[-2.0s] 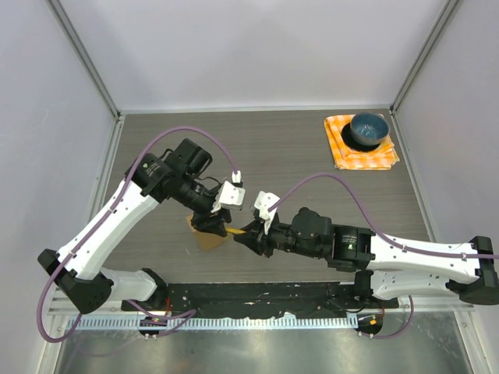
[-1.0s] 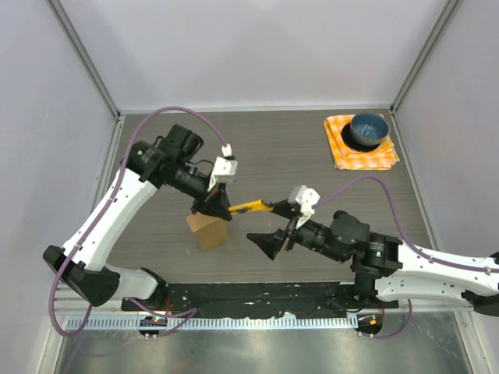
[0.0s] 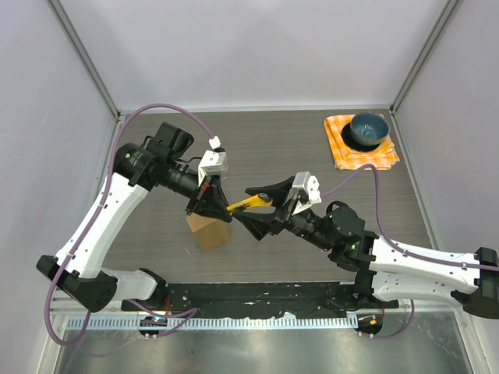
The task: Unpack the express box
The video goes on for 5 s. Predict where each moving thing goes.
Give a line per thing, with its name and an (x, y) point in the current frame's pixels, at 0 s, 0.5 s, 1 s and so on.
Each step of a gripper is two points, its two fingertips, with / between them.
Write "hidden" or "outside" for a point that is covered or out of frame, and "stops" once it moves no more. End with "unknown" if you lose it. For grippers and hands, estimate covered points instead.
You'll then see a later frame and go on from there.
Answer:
yellow utility knife: (249, 203) (248, 203) (247, 203) (257, 201) (259, 204) (259, 207) (252, 218) (241, 229) (236, 231) (233, 226) (233, 224)
robot's left gripper: (233, 217)/(233, 219) (233, 219)/(233, 220) (226, 203)/(225, 231) (193, 209)/(204, 236) (194, 206)/(208, 231) (197, 215)/(207, 240) (202, 216)/(207, 227) (205, 220)/(208, 228) (205, 225)/(208, 234) (208, 225)/(210, 233) (211, 224)/(212, 233)
robot's right gripper: (234, 210)/(245, 189) (228, 207)/(233, 195) (230, 203)/(232, 199) (243, 200)/(246, 196) (245, 203)/(248, 199) (246, 206)/(249, 202) (246, 216)/(249, 212) (229, 226)/(231, 223) (225, 222)/(228, 218) (222, 218)/(225, 214) (222, 217)/(225, 213)

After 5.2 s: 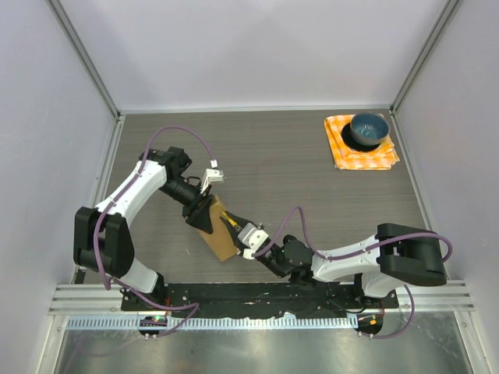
brown cardboard box: (218, 228) (222, 226) (225, 224) stops
yellow utility knife: (233, 224) (234, 219) (242, 216) stops
robot's left gripper: (212, 224)/(213, 232) (218, 220)/(217, 229) (221, 219)/(220, 227) stops
robot's right gripper: (221, 216)/(224, 212) (221, 211)/(224, 207) (230, 207)/(233, 203) stops

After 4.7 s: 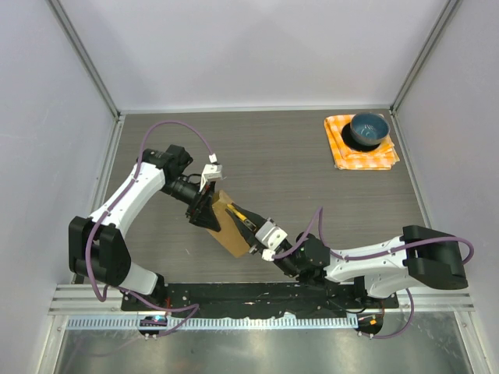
brown cardboard box: (228, 224) (228, 223) (228, 224) (228, 225) (228, 225) (227, 226) (225, 228) (221, 231) (216, 233) (214, 231) (216, 219)
yellow utility knife: (241, 217) (243, 218) (246, 218) (249, 218) (249, 217) (250, 218) (248, 219) (245, 224) (241, 234) (239, 235) (241, 246)
robot's left gripper: (223, 220)/(221, 229) (222, 219)/(221, 228) (221, 220)/(221, 227) (221, 220)/(221, 228) (221, 220)/(221, 228) (220, 220)/(220, 229) (218, 222)/(219, 230) (216, 223)/(216, 232) (216, 223)/(216, 231) (215, 221)/(215, 230) (214, 208)/(214, 219)
robot's right gripper: (228, 207)/(231, 203) (229, 207)/(233, 204) (235, 209)/(238, 206) (238, 210)/(242, 207) (240, 210)/(244, 207) (239, 212)/(243, 209) (239, 216)/(243, 214) (236, 221)/(240, 219) (233, 231)/(236, 228) (233, 235)/(237, 232) (254, 250)/(256, 248)

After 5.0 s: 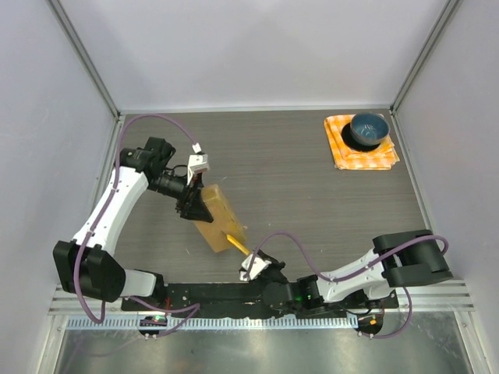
brown cardboard box: (217, 218) (206, 229) (201, 232) (200, 234) stops
yellow utility knife: (241, 247) (250, 241) (251, 239) (249, 241) (235, 240) (223, 240) (229, 239) (233, 234) (235, 215) (241, 183) (242, 178)
robot's left gripper: (214, 209)/(214, 219) (200, 221)/(203, 233) (198, 221)/(204, 233) (192, 221)/(201, 246) (197, 186)/(205, 218) (219, 207)/(214, 241) (222, 220)/(218, 240) (219, 232)/(219, 234) (216, 225)/(216, 226) (227, 188)/(227, 188) (224, 195)/(224, 195)
robot's right gripper: (254, 249)/(256, 247) (260, 246)/(262, 244) (259, 249)/(262, 247) (255, 252)/(257, 250) (242, 255)/(243, 252) (231, 259)/(232, 256) (241, 259)/(242, 256) (245, 253)/(246, 250) (261, 221)/(277, 196) (243, 222)/(262, 196) (232, 191)/(244, 167)

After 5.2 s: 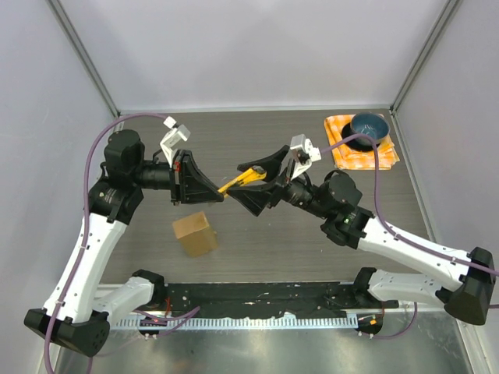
brown cardboard box: (196, 235) (196, 235) (196, 235) (196, 235) (196, 235) (196, 235) (196, 235) (196, 235) (197, 234) (209, 223) (216, 220)
yellow utility knife: (242, 180) (239, 182) (238, 183) (239, 177) (238, 179) (243, 184) (255, 191) (257, 195) (257, 198) (254, 209) (249, 223)
robot's left gripper: (224, 195)/(223, 196) (223, 199)/(222, 200) (221, 201)/(221, 201) (223, 192)/(223, 193) (224, 195)/(224, 196) (207, 187)/(215, 213) (181, 212)/(192, 240) (185, 213)/(195, 240) (189, 215)/(197, 240) (209, 205)/(213, 216) (210, 213)/(214, 221)
robot's right gripper: (228, 189)/(238, 166) (221, 183)/(222, 178) (220, 187)/(222, 175) (219, 189)/(221, 179) (219, 185)/(219, 182) (231, 183)/(232, 179) (243, 193)/(245, 190) (243, 193)/(246, 189) (244, 198)/(247, 195) (248, 202)/(251, 199) (235, 220)/(238, 217)

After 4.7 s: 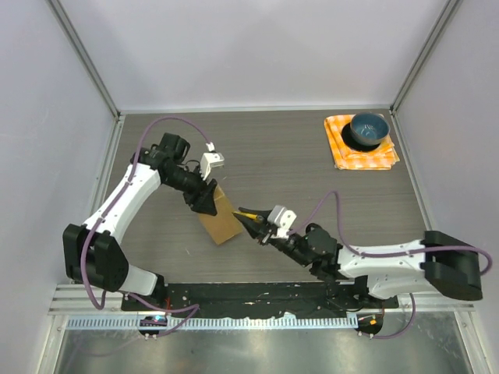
brown cardboard box: (218, 215) (214, 225) (217, 232) (218, 233) stops
yellow utility knife: (251, 217) (246, 229) (239, 222) (238, 224) (238, 226) (238, 228) (238, 228) (238, 228) (238, 228) (237, 231) (237, 234)
robot's left gripper: (212, 203)/(217, 213) (209, 214)/(214, 223) (212, 220)/(216, 228) (213, 222)/(216, 229) stops
robot's right gripper: (236, 211)/(239, 207) (235, 221)/(238, 218) (228, 216)/(231, 212) (225, 220)/(228, 216) (226, 220)/(229, 217) (227, 222)/(230, 219) (228, 224)/(231, 220) (228, 224)/(231, 220) (226, 222)/(229, 218) (226, 222)/(229, 218) (226, 228)/(229, 224)

